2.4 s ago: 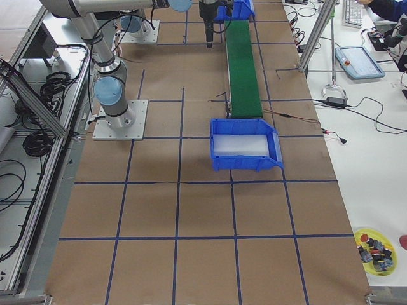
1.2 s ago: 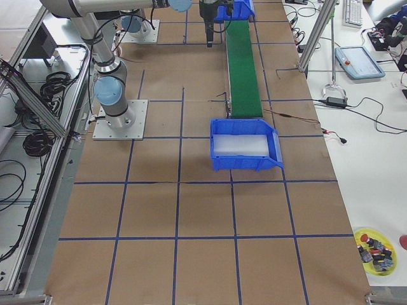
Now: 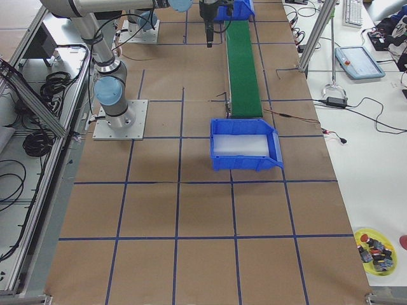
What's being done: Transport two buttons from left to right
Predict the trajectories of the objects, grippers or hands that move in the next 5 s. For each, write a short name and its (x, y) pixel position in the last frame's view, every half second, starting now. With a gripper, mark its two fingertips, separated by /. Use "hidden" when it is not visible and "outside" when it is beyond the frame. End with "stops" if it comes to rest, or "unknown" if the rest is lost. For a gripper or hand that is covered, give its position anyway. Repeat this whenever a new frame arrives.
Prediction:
robot's left gripper: outside outside outside outside/(220, 5) (218, 4)/(219, 10) (218, 6)/(219, 10) (219, 5)/(220, 8) outside outside outside (241, 7)/(241, 11)

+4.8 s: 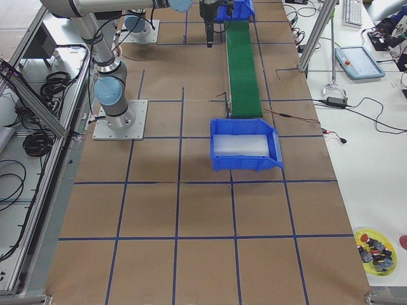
yellow-capped push button: hidden (242, 23) (241, 25) (239, 30) (239, 32) (239, 35) (240, 37) (240, 40) (241, 42) (241, 44) (241, 47)
robot's left gripper: outside/(240, 1) (241, 16)/(241, 20) (239, 26)/(240, 30) (239, 27)/(239, 32) (243, 14)/(244, 22) outside/(245, 3) outside outside outside outside (234, 1)/(233, 7)

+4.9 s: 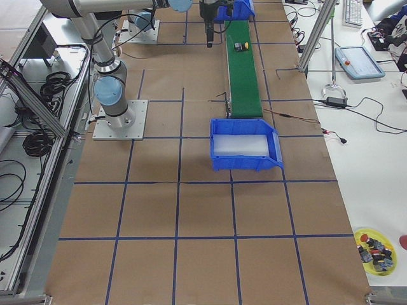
yellow-capped push button: (241, 46) (241, 49) (242, 52) (242, 54) (242, 57) (243, 59) (243, 62) (244, 65) (244, 67) (244, 70) (245, 73)
robot's left gripper: outside/(234, 6) (234, 3)/(233, 9) (235, 4)/(234, 10) (235, 6)/(235, 8) outside/(237, 1) outside outside outside (240, 6)/(240, 8) (240, 17)/(240, 20) (239, 24)/(240, 27)
robot's right gripper: (209, 35)/(210, 47) (209, 35)/(210, 47) (209, 35)/(210, 47) (209, 35)/(210, 47) (210, 37)/(211, 49) (212, 37)/(213, 49) (217, 36)/(218, 49) (223, 38)/(224, 50) (229, 45)/(229, 58) (232, 48)/(233, 61) (235, 52)/(236, 64)

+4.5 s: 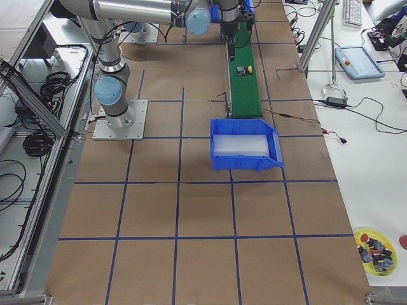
yellow-capped push button: (244, 70) (245, 73) (245, 76) (246, 79) (246, 81) (247, 83) (247, 85) (249, 87) (252, 100) (254, 118) (245, 130)
robot's left gripper: (239, 16)/(240, 19) (239, 24)/(240, 27) (239, 24)/(240, 28) (240, 16)/(242, 23) (234, 4)/(235, 12) outside outside stops
robot's right gripper: (232, 48)/(233, 61) (235, 51)/(236, 64) (241, 59)/(242, 71) (244, 64)/(244, 77) (242, 65)/(243, 79) (245, 76)/(246, 88) (245, 82)/(246, 93) (247, 87)/(248, 93) (258, 90)/(258, 96) (257, 116)/(257, 123) (240, 138)/(240, 145)

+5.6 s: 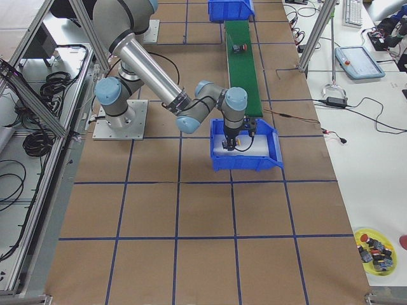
red-capped push button: (240, 48) (240, 50) (240, 53) (240, 55) (241, 58) (241, 60) (242, 63) (242, 65) (242, 68) (242, 70) (243, 73)
robot's right gripper: (230, 144)/(230, 150) (228, 145)/(228, 152) (230, 140)/(230, 154) (239, 136)/(239, 152) (250, 112)/(249, 128) (247, 70)/(247, 83) (237, 59)/(236, 71) (237, 59)/(236, 72) (237, 59)/(235, 72) (233, 61)/(232, 74) (233, 64)/(232, 76)

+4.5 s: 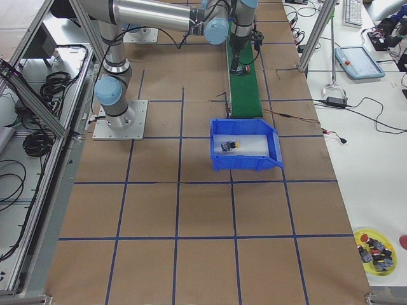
red-capped push button: (242, 70) (243, 73) (243, 75) (243, 78) (244, 81) (244, 84) (244, 87) (245, 88) (247, 92) (251, 113) (254, 134)
robot's right gripper: (233, 61)/(232, 74) (232, 64)/(232, 76) (241, 65)/(243, 77) (242, 70)/(244, 82) (242, 74)/(243, 87) (243, 78)/(245, 90) (244, 83)/(246, 94) (244, 88)/(245, 94) (249, 89)/(250, 95) (258, 111)/(259, 118) (255, 133)/(257, 140)

